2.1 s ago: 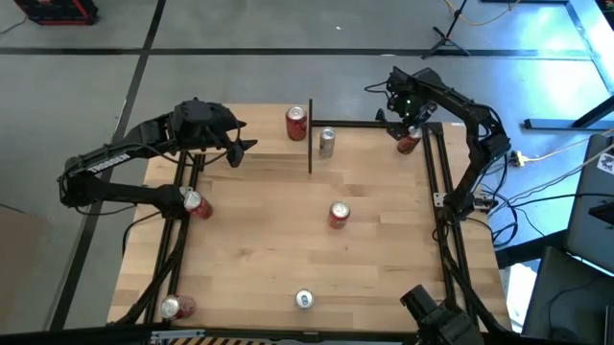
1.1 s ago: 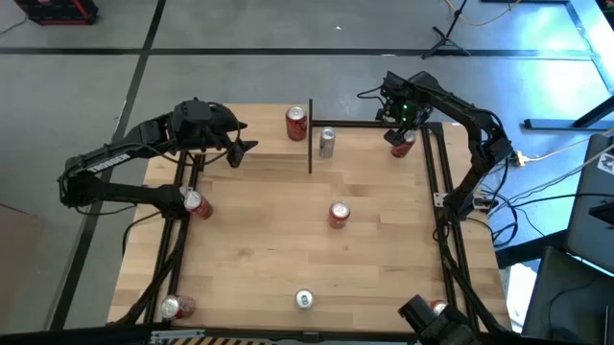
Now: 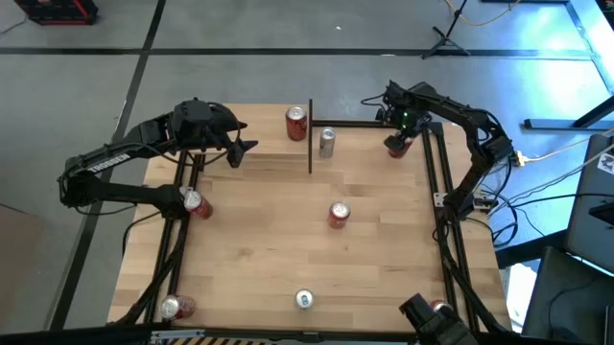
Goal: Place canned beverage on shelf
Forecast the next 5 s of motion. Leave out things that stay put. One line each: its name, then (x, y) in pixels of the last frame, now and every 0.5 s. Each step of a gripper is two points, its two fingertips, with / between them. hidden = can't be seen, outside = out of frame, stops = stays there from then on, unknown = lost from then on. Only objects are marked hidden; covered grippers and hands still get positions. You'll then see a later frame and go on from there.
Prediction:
red soda can: (400, 146) (394, 144) (386, 147) (369, 162) (343, 176) (316, 191) (309, 194) (315, 191) (307, 190) stops
robot's left gripper: (248, 126)/(258, 142) (248, 126)/(258, 142) (250, 131)/(260, 147) (255, 143)/(263, 160) (261, 158)/(268, 176) (268, 175)/(274, 193) (272, 184)/(278, 202) (279, 189)/(285, 206) (285, 196)/(292, 212) (290, 196)/(301, 210) (287, 187)/(301, 198)
robot's right gripper: (398, 150)/(411, 139) (392, 146)/(402, 137) (388, 148)/(397, 137) (372, 167)/(380, 154) (348, 182)/(356, 170) (322, 195)/(330, 183) (314, 197)/(322, 186) (320, 196)/(326, 182) (312, 199)/(319, 182) (325, 187)/(330, 168) (311, 178)/(319, 160)

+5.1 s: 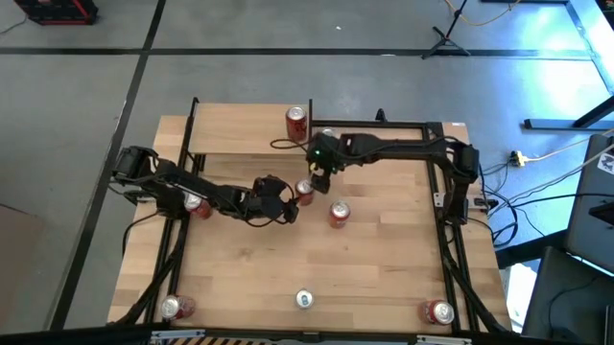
red soda can: (304, 193) (306, 200) (304, 205) (305, 206) (305, 206) (302, 211) (301, 213) (300, 213) (300, 213) (299, 213) (290, 186)
robot's left gripper: (287, 187)/(301, 198) (287, 193)/(300, 204) (281, 188)/(295, 199) (285, 200)/(296, 214) (285, 200)/(298, 212) (278, 195)/(291, 207) (266, 194)/(278, 207) (248, 196)/(257, 212) (247, 196)/(256, 213) (248, 196)/(256, 213) (242, 198)/(247, 215)
robot's right gripper: (312, 180)/(319, 163) (317, 200)/(322, 181) (313, 210)/(316, 191) (320, 189)/(324, 168) (313, 192)/(318, 173) (314, 209)/(317, 189) (306, 208)/(307, 187) (300, 213)/(302, 193) (298, 218)/(300, 198) (297, 220)/(298, 203) (285, 197)/(288, 179)

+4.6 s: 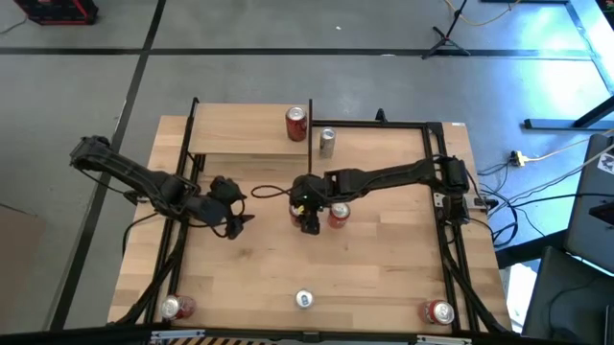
red soda can: (298, 213) (288, 177) (294, 143) (295, 137) (295, 135) (295, 136) (295, 134) (296, 131) stops
red soda can: (296, 124) (296, 124) (296, 123) (296, 119) (296, 115) stops
robot's left gripper: (248, 199)/(255, 217) (241, 196)/(245, 213) (240, 196)/(244, 213) (241, 194)/(245, 211) (241, 194)/(245, 211) (241, 194)/(245, 211) (241, 194)/(245, 211) (241, 194)/(245, 211) (245, 197)/(249, 214) (270, 222)/(269, 242) (303, 270)/(297, 295)
robot's right gripper: (297, 219)/(298, 203) (287, 181)/(291, 164) (292, 143)/(300, 128) (291, 143)/(298, 128) (292, 137)/(300, 123) (292, 140)/(302, 121) (296, 141)/(305, 121) (302, 137)/(311, 116) (313, 166)/(318, 144) (332, 218)/(335, 193) (361, 266)/(362, 239)

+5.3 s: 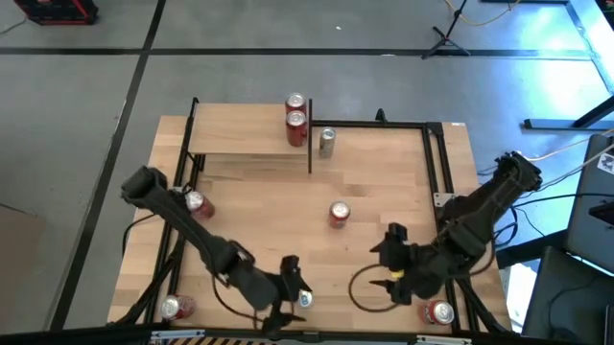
slim silver and blue can: (304, 299) (304, 299) (304, 299) (304, 298) (304, 298) (306, 293) (307, 267) (299, 221) (283, 163) (271, 116) (273, 116)
robot's left gripper: (311, 290)/(306, 316) (311, 288)/(307, 313) (314, 285)/(311, 311) (308, 284)/(305, 309) (308, 284)/(305, 309) (310, 280)/(309, 303) (315, 267)/(317, 282) (288, 182)/(293, 195) (265, 118)/(272, 129) (271, 102)/(279, 111) (275, 102)/(282, 110)
robot's right gripper: (370, 281)/(371, 252) (377, 291)/(377, 261) (376, 287)/(377, 258) (377, 286)/(377, 257) (378, 284)/(379, 255) (377, 282)/(378, 253) (375, 279)/(377, 250) (367, 217)/(374, 191) (362, 166)/(374, 145) (360, 153)/(370, 132) (359, 151)/(367, 129)

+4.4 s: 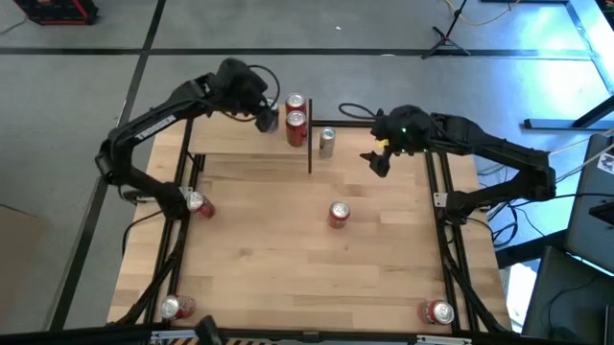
slim silver and blue can: (327, 143) (327, 143) (327, 143) (327, 143) (327, 143) (327, 143) (327, 143) (331, 150) (330, 156) (310, 164) (304, 160)
robot's left gripper: (269, 102)/(276, 111) (274, 102)/(282, 110) (274, 101)/(284, 111) (267, 94)/(278, 106) (250, 97)/(260, 111) (246, 109)/(258, 124) (246, 108)/(258, 122) (249, 112)/(259, 127) (268, 125)/(272, 140) (306, 152)/(302, 166) (309, 158)/(302, 171)
robot's right gripper: (361, 155)/(371, 134) (360, 151)/(369, 129) (358, 151)/(366, 129) (354, 151)/(362, 130) (332, 140)/(340, 121) (322, 137)/(331, 120) (322, 142)/(331, 126) (330, 141)/(333, 131) (335, 156)/(330, 146) (317, 159)/(310, 146) (313, 156)/(306, 141)

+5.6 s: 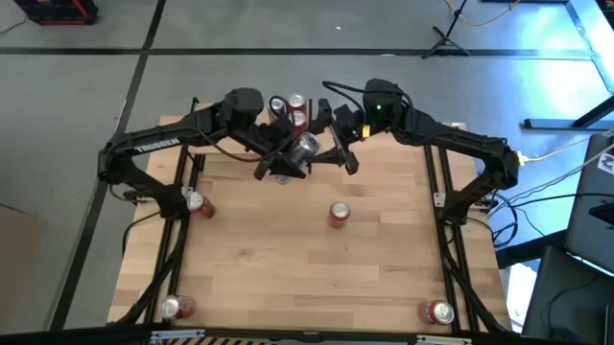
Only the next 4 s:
slim silver and blue can: (296, 159) (286, 128) (285, 121) (287, 122) (297, 146) (301, 159) (300, 158) (298, 169) (293, 161)
robot's left gripper: (309, 166)/(305, 174) (290, 117)/(297, 130) (291, 113)/(299, 127) (292, 115)/(300, 131) (285, 133)/(286, 151) (292, 143)/(288, 158) (296, 150)/(293, 164) (304, 163)/(298, 176) (306, 156)/(300, 171)
robot's right gripper: (306, 157)/(298, 136) (307, 129)/(311, 104) (283, 123)/(286, 99) (283, 114)/(285, 102) (299, 141)/(293, 128) (302, 160)/(294, 147) (303, 155)/(295, 141) (300, 164)/(290, 150) (296, 158)/(287, 144)

